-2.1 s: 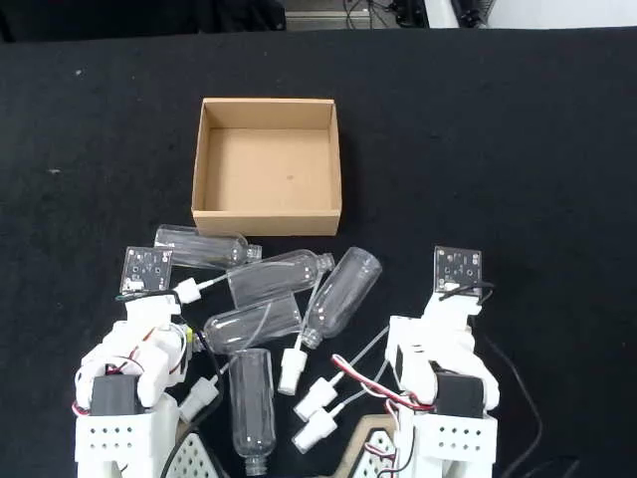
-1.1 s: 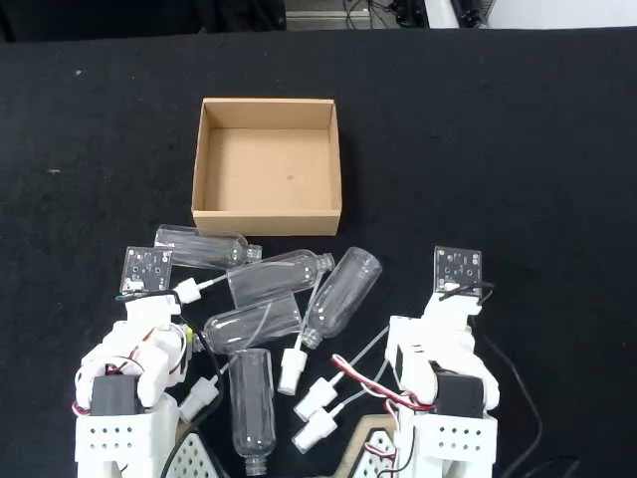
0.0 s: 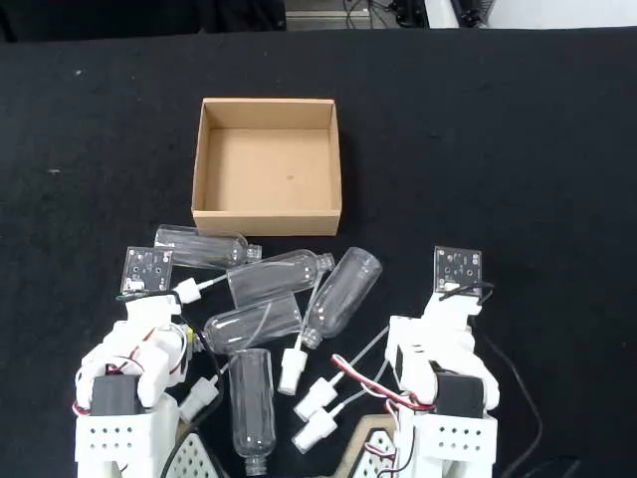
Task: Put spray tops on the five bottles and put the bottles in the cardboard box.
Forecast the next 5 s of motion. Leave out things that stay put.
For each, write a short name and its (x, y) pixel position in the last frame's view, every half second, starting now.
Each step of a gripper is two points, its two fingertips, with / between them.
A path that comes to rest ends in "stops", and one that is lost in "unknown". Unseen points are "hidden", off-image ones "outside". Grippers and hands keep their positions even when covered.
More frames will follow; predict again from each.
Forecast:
left gripper: (159, 324)/(171, 325) (141, 322)/(153, 323) (110, 314)/(124, 315) (113, 295)/(133, 298) (131, 269)/(161, 279) (148, 244)/(189, 260) (151, 231)/(198, 253) (129, 231)/(176, 255) (168, 229)/(213, 255) (171, 229)/(209, 263) (175, 229)/(205, 270)
right gripper: (430, 324)/(442, 325) (430, 324)/(442, 325) (422, 299)/(434, 300) (404, 261)/(418, 263) (392, 262)/(405, 262) (380, 262)/(392, 261) (372, 263)/(384, 261) stops

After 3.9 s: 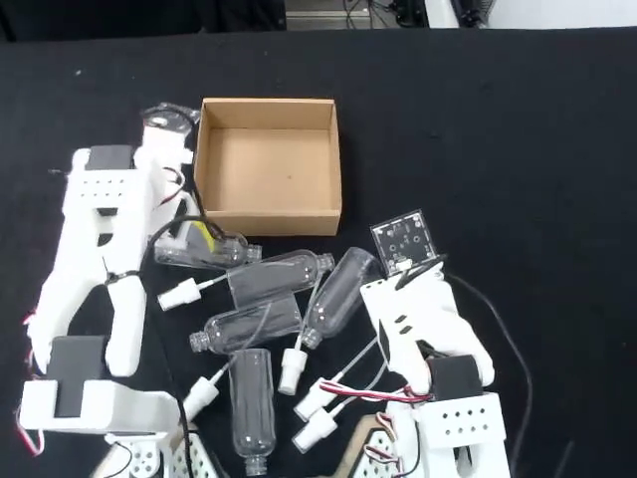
clear plastic bottle: (205, 248) (205, 248) (205, 248) (207, 249) (213, 255) (212, 258) (203, 267) (110, 270) (73, 314) (75, 325) (76, 318)
left gripper: (167, 229)/(214, 254) (171, 229)/(210, 261) (174, 229)/(206, 269) (178, 231)/(203, 279) (180, 239)/(203, 294) (177, 244)/(194, 291) (164, 258)/(177, 304) (72, 272)/(94, 318) (40, 315)/(72, 351) (50, 322)/(90, 352) (58, 315)/(102, 339)

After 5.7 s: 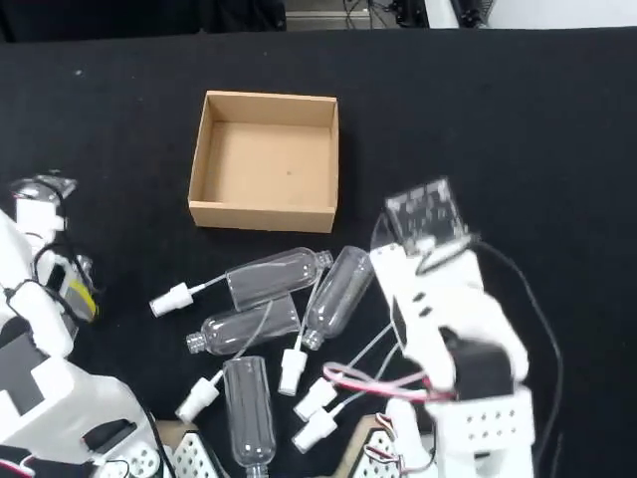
cardboard box: (265, 161) (265, 161) (265, 161) (265, 161) (271, 164) (273, 173) (273, 179) stops
clear plastic bottle: (66, 296) (77, 270) (88, 243) (104, 242) (110, 249) (111, 253) (109, 253) (98, 257) (83, 264) (51, 270) (44, 272)
left gripper: (54, 295)/(96, 315) (59, 265)/(99, 265) (65, 235)/(102, 216) (81, 234)/(119, 210) (88, 241)/(126, 216) (90, 243)/(127, 218) (87, 250)/(127, 222) (76, 259)/(116, 227) (61, 267)/(98, 231) (29, 278)/(56, 237) (22, 281)/(47, 238)
right gripper: (381, 215)/(394, 213) (358, 200)/(379, 199) (335, 185)/(363, 185) (328, 186)/(358, 186) (337, 185)/(356, 184) (342, 192)/(355, 190) (340, 189)/(364, 184) (336, 223)/(357, 211) (330, 290)/(335, 268) (319, 370)/(311, 346) (323, 400)/(309, 379)

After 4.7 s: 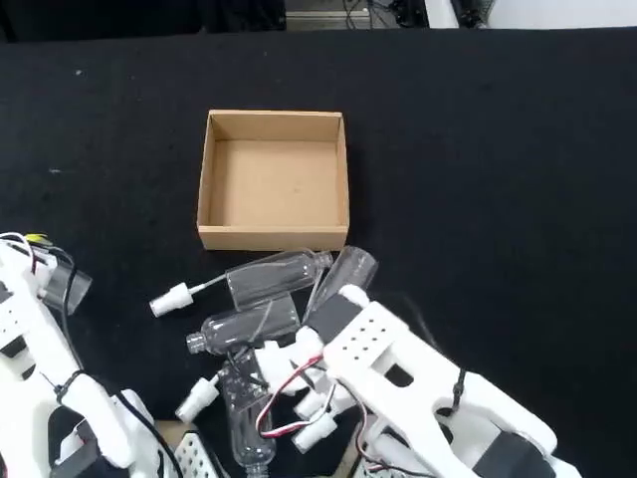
clear plastic bottle: (44, 272) (44, 272) (44, 272) (92, 246) (128, 201) (161, 151) (185, 175) (98, 214) (29, 260) (16, 267) (71, 200)
white spray top: (330, 384) (330, 384) hidden hidden hidden (268, 50) (267, 29) (270, 64) (271, 104) (270, 110) (263, 70)
left gripper: (22, 281)/(47, 238) (22, 281)/(47, 238) (22, 281)/(47, 238) (68, 248)/(108, 215) (102, 199)/(149, 177) (133, 144)/(185, 135) (159, 159)/(216, 155) (68, 201)/(123, 191) (2, 257)/(51, 241) (0, 270)/(31, 238) (46, 199)/(99, 186)
right gripper: (318, 392)/(307, 368) (326, 404)/(311, 385) (307, 378)/(298, 362) (275, 214)/(290, 200) (255, 118)/(287, 106) (239, 38)/(286, 30) (236, 11)/(287, 6) (239, 53)/(283, 38) (242, 99)/(279, 78) (241, 105)/(278, 83) (238, 55)/(285, 45)

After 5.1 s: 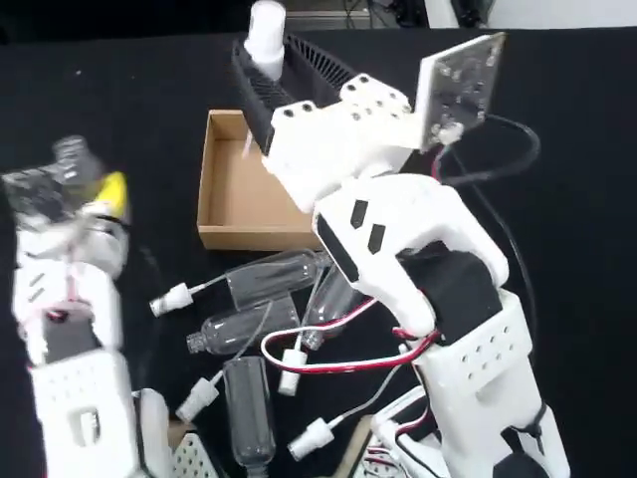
clear plastic bottle: (86, 183) (173, 198) (186, 203) (187, 204) (188, 205) (189, 205) (189, 205) hidden hidden hidden hidden
white spray top: (262, 60) (209, 56) (179, 86) (180, 106) (184, 127) (189, 152) (190, 167) hidden hidden hidden hidden
left gripper: (58, 181)/(117, 174) (147, 175)/(206, 183) (166, 177)/(221, 194) (168, 178)/(222, 196) (168, 179)/(223, 197) (168, 179)/(223, 197) (168, 179)/(223, 197) outside outside (0, 249)/(0, 216) (0, 255)/(13, 230)
right gripper: (237, 42)/(287, 36) (182, 44)/(233, 30) (147, 81)/(195, 59) (149, 100)/(193, 78) (154, 122)/(194, 98) (172, 139)/(207, 107) (215, 151)/(244, 117) (272, 181)/(296, 161) (329, 211)/(348, 204) (340, 219)/(358, 215) (340, 221)/(358, 217)

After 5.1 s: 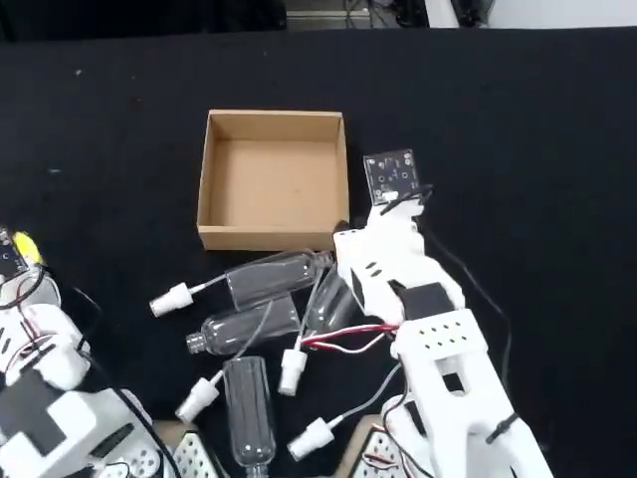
clear plastic bottle: hidden hidden hidden hidden hidden hidden hidden hidden hidden (167, 124) (181, 118)
white spray top: hidden hidden hidden hidden hidden hidden hidden hidden hidden (155, 86) (171, 81)
left gripper: (0, 257)/(16, 233) (0, 253)/(10, 227) outside outside outside outside outside outside outside (139, 91)/(202, 92) (155, 83)/(216, 85)
right gripper: (340, 222)/(358, 218) (340, 222)/(358, 218) (340, 222)/(358, 218) (340, 222)/(358, 218) (340, 222)/(358, 218) (340, 222)/(358, 218) (340, 222)/(358, 218) (340, 222)/(358, 218) (343, 215)/(364, 212) (345, 208)/(369, 206) (343, 204)/(368, 203)

